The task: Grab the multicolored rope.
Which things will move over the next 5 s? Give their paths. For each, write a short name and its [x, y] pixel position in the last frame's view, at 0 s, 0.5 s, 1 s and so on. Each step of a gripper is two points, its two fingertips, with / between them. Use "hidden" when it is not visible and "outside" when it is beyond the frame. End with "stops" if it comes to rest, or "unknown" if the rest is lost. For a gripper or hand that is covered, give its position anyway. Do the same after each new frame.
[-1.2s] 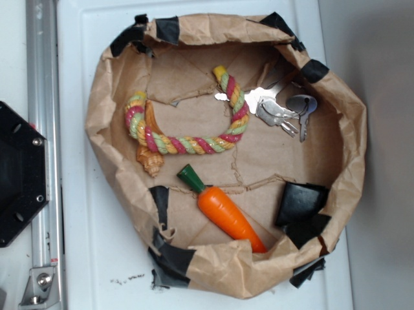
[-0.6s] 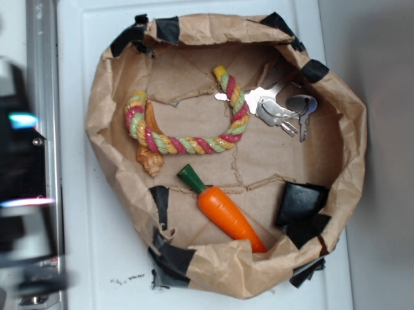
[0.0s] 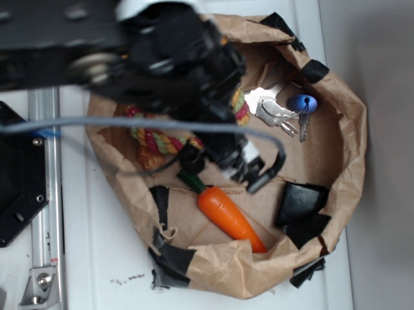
multicolored rope: [189, 123] [189, 123] [189, 123] [190, 122] [188, 123] [187, 124] [188, 123] [190, 122] [188, 119] [187, 117] [179, 114]
robot's right gripper: [191, 76]/[239, 132] [197, 66]/[238, 110] [217, 93]/[238, 125] [224, 100]/[233, 115] [233, 100]/[243, 118] [210, 86]/[236, 130] [216, 90]/[248, 133] [226, 90]/[262, 129] [226, 93]/[254, 125] [229, 97]/[248, 120] [232, 101]/[245, 118]

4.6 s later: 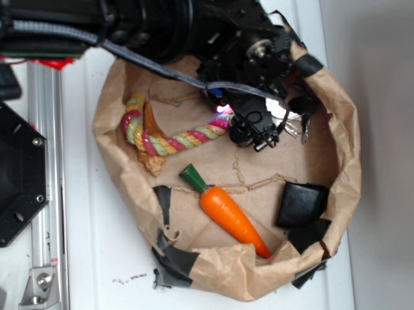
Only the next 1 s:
multicolored rope: [186, 116] [177, 114] [168, 111]
robot's right gripper: [232, 98]/[249, 118] [230, 103]/[242, 120] [198, 94]/[210, 118]

